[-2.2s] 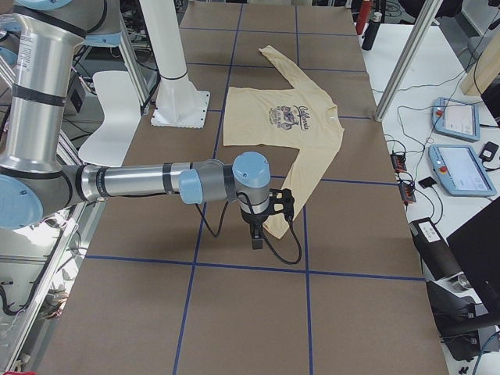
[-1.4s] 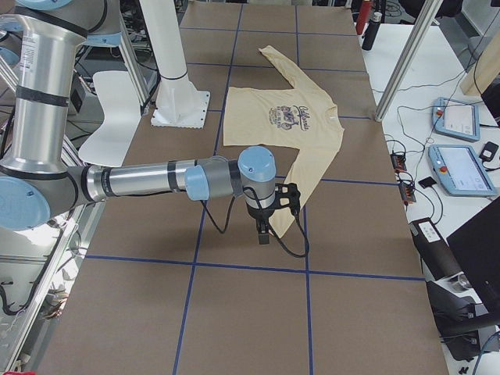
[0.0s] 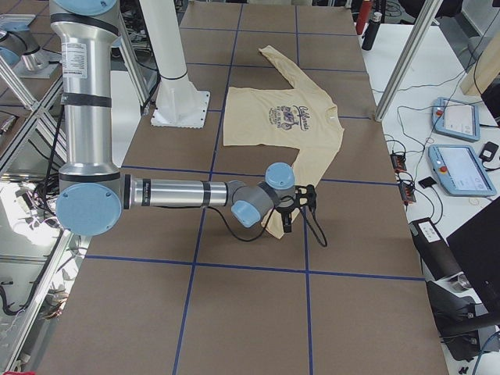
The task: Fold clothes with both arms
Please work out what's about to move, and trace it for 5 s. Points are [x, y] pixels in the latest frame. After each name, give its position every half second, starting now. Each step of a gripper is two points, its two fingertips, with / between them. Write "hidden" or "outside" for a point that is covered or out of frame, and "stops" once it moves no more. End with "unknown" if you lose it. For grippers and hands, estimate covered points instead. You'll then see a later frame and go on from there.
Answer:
beige long-sleeve shirt: [290, 127] [290, 127] [290, 127] [290, 127] [290, 127] [290, 127] [290, 127] [290, 125] [289, 121] [287, 116] [287, 115]
robot's right gripper: [286, 208]/[288, 230] [284, 219]/[285, 238] [281, 225]/[282, 238] [280, 228]/[280, 239] [278, 229]/[279, 241] [278, 232]/[278, 240] [281, 227]/[281, 227] [293, 186]/[293, 187] [307, 129]/[307, 129] [305, 93]/[305, 93] [303, 75]/[303, 75]

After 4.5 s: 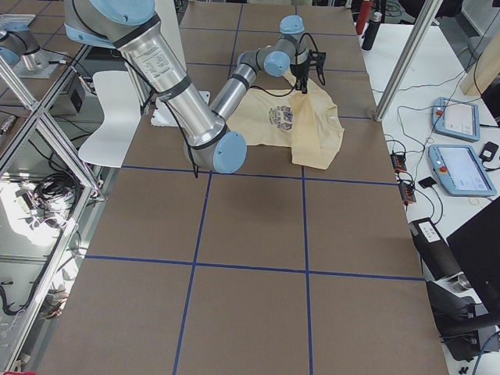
robot's left gripper: outside outside outside outside outside [292, 4]/[283, 10] [281, 19]/[273, 25] [276, 31]/[268, 38] [271, 41]/[264, 47] [268, 46]/[261, 52] [266, 50]/[263, 53]
robot's right gripper: [305, 94]/[305, 94] [303, 75]/[303, 75] [301, 68]/[301, 68] [305, 57]/[302, 63] [305, 58]/[300, 70] [298, 85]/[295, 98] [290, 122]/[292, 137] [281, 152]/[285, 169] [279, 157]/[283, 175] stops

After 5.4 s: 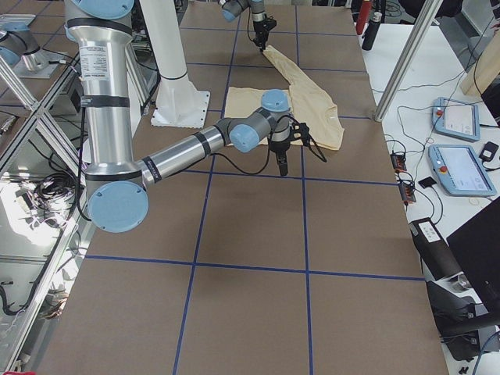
robot's left gripper: [264, 50]/[261, 52] [262, 50]/[261, 51] [261, 48]/[261, 48] [271, 51]/[271, 51] [288, 60]/[288, 60] [305, 75]/[305, 75] [300, 100]/[300, 100] [297, 107]/[299, 114] [290, 97]/[290, 107] [274, 77]/[271, 85] [257, 70]/[253, 77]
robot's right gripper: [280, 156]/[283, 174] [280, 156]/[283, 174] [280, 156]/[284, 174] [280, 156]/[284, 174] [281, 155]/[285, 173] [281, 154]/[285, 172] [282, 153]/[286, 171] [282, 153]/[286, 171] [284, 142]/[286, 160] [271, 127]/[270, 144] [245, 124]/[241, 139]

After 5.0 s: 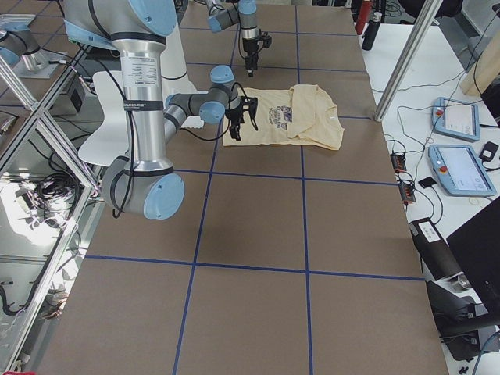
robot's left gripper: [256, 71]/[251, 77] [238, 78]/[236, 85] [232, 85]/[231, 90] stops
robot's right gripper: [243, 124]/[240, 139] [232, 123]/[228, 139] [231, 123]/[227, 138] [231, 123]/[227, 138] [231, 123]/[227, 138] [231, 123]/[227, 138] [230, 123]/[226, 139] [230, 127]/[226, 142] [229, 134]/[226, 144] [227, 141]/[226, 145] [226, 142]/[225, 146]

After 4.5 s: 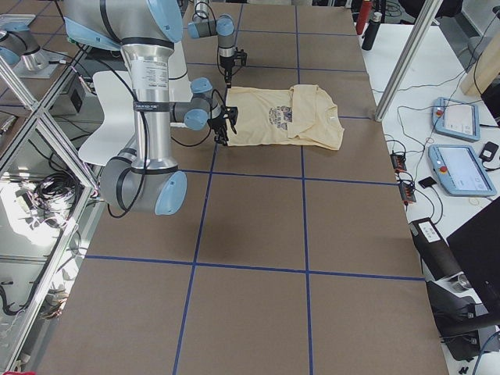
beige long-sleeve shirt: [284, 117] [284, 117] [284, 117] [284, 117] [284, 117] [277, 115] [268, 111] [258, 107] [265, 109] [273, 111] [274, 111]
robot's left gripper: [229, 88]/[229, 88] [229, 88]/[229, 88] [229, 88]/[229, 88] [229, 88]/[229, 88] [229, 87]/[229, 88] [229, 87]/[229, 87] [221, 75]/[221, 76] [206, 52]/[206, 52] [234, 62]/[234, 62] [260, 52]/[260, 52] [275, 62]/[275, 62]
robot's right gripper: [227, 141]/[226, 145] [226, 142]/[225, 146] [226, 142]/[225, 146] [225, 142]/[224, 146] [225, 143]/[224, 146] [225, 142]/[225, 142] [219, 121]/[219, 121] [204, 104]/[204, 104] [227, 112]/[227, 112] [253, 105]/[253, 105] [276, 110]/[276, 110]

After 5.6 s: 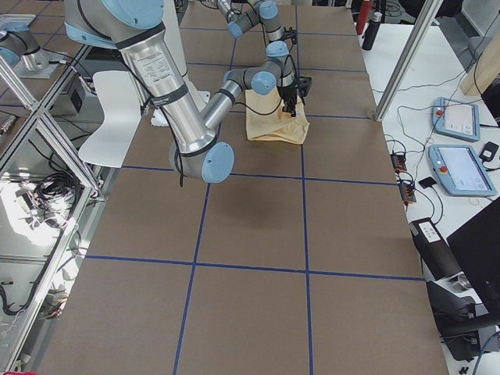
beige long-sleeve shirt: [275, 112] [275, 112] [276, 112] [276, 112] [276, 112] [276, 112] [276, 112] [277, 111] [284, 105] [292, 99] [295, 96]
robot's left gripper: [287, 75]/[287, 75] [292, 74]/[291, 78] [282, 63]/[278, 71] [259, 75]/[256, 81] [248, 83]/[245, 88] [248, 85]/[245, 90] [249, 86]/[246, 90] [250, 88]/[249, 88] [265, 79]/[265, 79] [301, 73]/[301, 73] [329, 69]/[329, 70]
robot's right gripper: [297, 121]/[297, 121] [301, 127]/[300, 129] [299, 124]/[297, 139] [296, 130]/[295, 146] stops

